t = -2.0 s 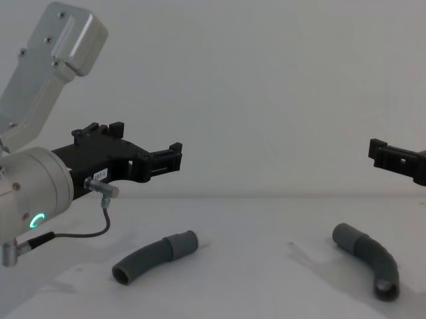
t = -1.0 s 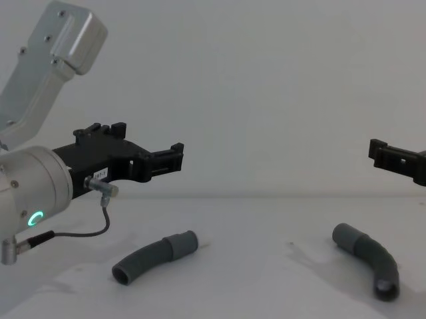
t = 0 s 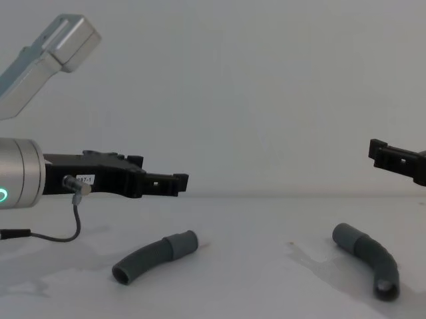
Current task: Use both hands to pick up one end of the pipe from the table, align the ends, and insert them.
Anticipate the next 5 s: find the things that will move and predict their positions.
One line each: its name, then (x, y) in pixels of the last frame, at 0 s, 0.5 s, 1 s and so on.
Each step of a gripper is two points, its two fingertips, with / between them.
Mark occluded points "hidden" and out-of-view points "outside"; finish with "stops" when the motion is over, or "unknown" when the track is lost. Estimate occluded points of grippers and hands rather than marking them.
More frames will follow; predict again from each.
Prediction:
gray corrugated hose with white connector: (160, 253) (160, 253) (160, 253) (160, 253) (160, 253) (160, 253) (160, 253) (160, 253) (161, 254) (164, 256) (167, 257)
robot's left gripper: (142, 161)/(185, 180) (150, 177)/(191, 196) (152, 196)/(191, 218) (151, 216)/(188, 242) (158, 219)/(195, 245) (158, 231)/(194, 254) (165, 229)/(201, 252) (171, 234)/(208, 257) (178, 239)/(207, 258) (185, 244)/(198, 253) (185, 245)/(198, 253)
robot's right gripper: (373, 147)/outside (373, 147)/outside (373, 147)/outside (373, 147)/outside (373, 147)/outside (373, 147)/outside (373, 147)/outside (373, 147)/outside (373, 147)/outside (373, 147)/outside (361, 150)/(419, 140)

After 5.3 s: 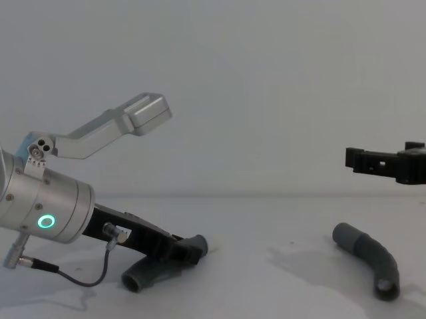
gray corrugated hose with white connector: (169, 259) (169, 259) (169, 259) (169, 259) (169, 259) (169, 259) (169, 259) (169, 259) (169, 259) (169, 254) (170, 233)
gray corrugated hose with gray socket: (371, 257) (371, 257) (371, 257) (371, 257) (371, 257) (371, 257) (371, 257) (372, 257) (374, 257) (375, 252) (373, 226)
robot's right gripper: (349, 156)/(406, 148) (341, 183)/(396, 174) (352, 217)/(402, 203) (357, 231)/(404, 217) (358, 243)/(404, 229) (354, 254)/(399, 239) (351, 260)/(397, 246) (351, 263)/(393, 249) (359, 261)/(383, 254) (365, 261)/(379, 256) (360, 243)/(374, 238)

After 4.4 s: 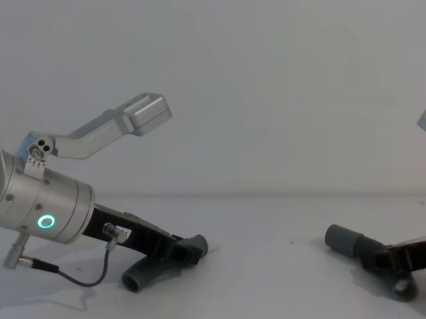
gray corrugated hose with white connector: (169, 259) (170, 237) (171, 210) (175, 170) (181, 149) (187, 140) (195, 140) (200, 139) (204, 138) (205, 141) (204, 146)
gray corrugated hose with gray socket: (375, 257) (374, 231) (374, 201) (380, 169) (383, 158) (379, 158) (372, 156) (365, 154) (359, 154) (355, 154) (351, 155)
robot's left gripper: (185, 245)/(198, 254) (186, 242)/(199, 251) (186, 194)/(199, 204) (192, 157)/(204, 167) (204, 135)/(212, 146) (212, 127)/(217, 139) (222, 128)/(226, 140) (228, 127)/(233, 139) (232, 126)/(236, 137) (230, 128)/(234, 139) (230, 135)/(234, 146)
robot's right gripper: (365, 260)/(379, 256) (362, 251)/(376, 246) (357, 201)/(371, 196) (366, 170)/(377, 163) (375, 163)/(382, 155) (370, 165)/(376, 156) (360, 164)/(366, 154) (350, 153)/(355, 144) (343, 155)/(350, 147) (338, 159)/(345, 151) (333, 159)/(340, 151)

